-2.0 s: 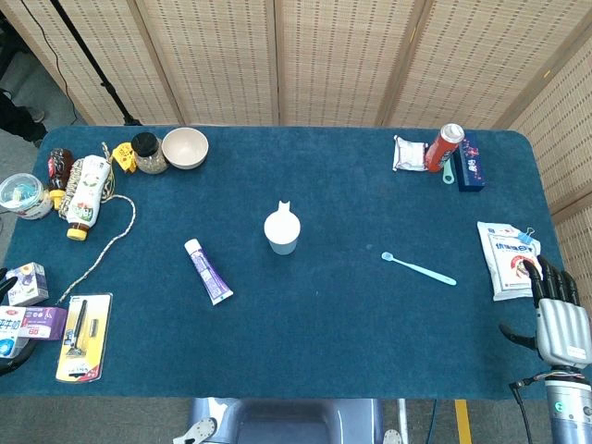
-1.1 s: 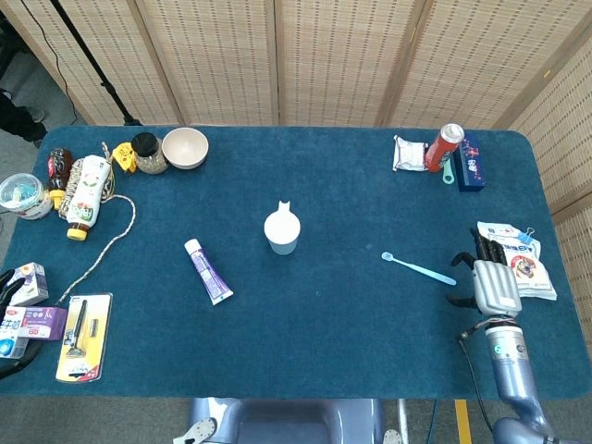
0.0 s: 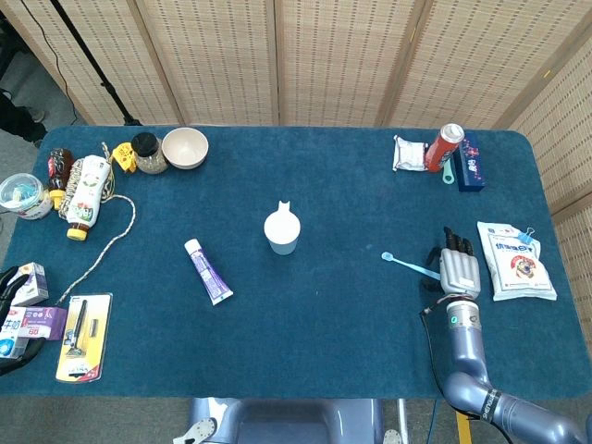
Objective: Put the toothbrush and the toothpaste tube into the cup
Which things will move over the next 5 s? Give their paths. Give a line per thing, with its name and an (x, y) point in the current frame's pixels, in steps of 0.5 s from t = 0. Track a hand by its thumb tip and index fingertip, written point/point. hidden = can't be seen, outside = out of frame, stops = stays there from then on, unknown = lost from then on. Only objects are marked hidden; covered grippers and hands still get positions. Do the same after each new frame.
light blue toothbrush: (419, 269) (419, 269) (419, 269) (419, 269) (419, 269) (419, 269) (418, 270) (418, 267) (393, 246) (339, 212) (292, 206)
right robot hand: (422, 281)/(426, 265) (419, 279)/(424, 265) (413, 277)/(416, 265) (412, 274)/(415, 266) (411, 273)/(414, 266) (413, 274)/(414, 265) (413, 275)/(414, 265) (413, 272)/(413, 262) (386, 252)/(386, 242) (333, 218)/(332, 207) (289, 211)/(289, 201)

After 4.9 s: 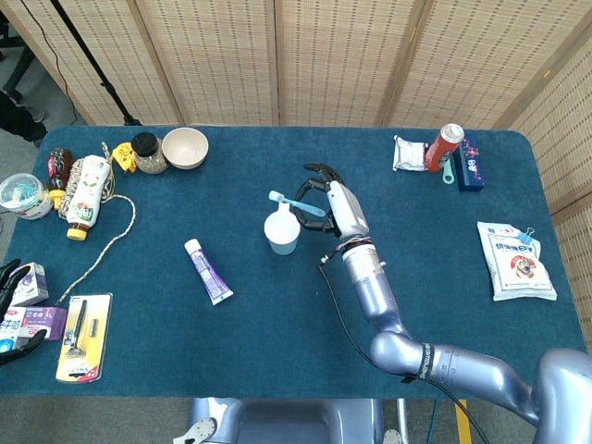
light blue toothbrush: (300, 205) (270, 207) (269, 210) (267, 217) (272, 220) stops
left robot hand: (45, 330) (48, 327) (47, 327) (46, 327) (48, 328) (53, 330) (67, 327) (103, 310) (162, 291) (192, 285) (200, 285)
right robot hand: (297, 211)/(296, 201) (266, 211)/(267, 202) (265, 213)/(266, 203) (263, 221)/(262, 208) (278, 222)/(271, 196) (334, 218)/(327, 180) (429, 265)/(428, 208) (477, 302)/(484, 239) (486, 315)/(496, 251) stops

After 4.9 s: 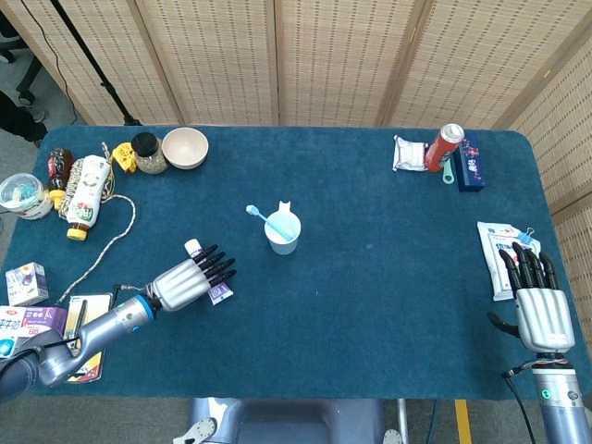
light blue toothbrush: (272, 225) (272, 225) (272, 225) (272, 225) (272, 225) (272, 225) (272, 225) (272, 223) (274, 220) (277, 217) (282, 216)
purple toothpaste tube: (208, 273) (206, 272) (206, 271) (207, 269) (212, 250) (267, 216) (285, 210) (287, 216) (288, 219) (288, 222) (289, 226)
left robot hand: (200, 286) (202, 283) (206, 282) (211, 283) (216, 266) (265, 230) (283, 221) (287, 225) (287, 228) (286, 232) (284, 233)
right robot hand: (488, 314)/(500, 250) (487, 314)/(498, 250) (485, 315)/(496, 252) (483, 317)/(493, 253) (479, 319)/(487, 254) stops

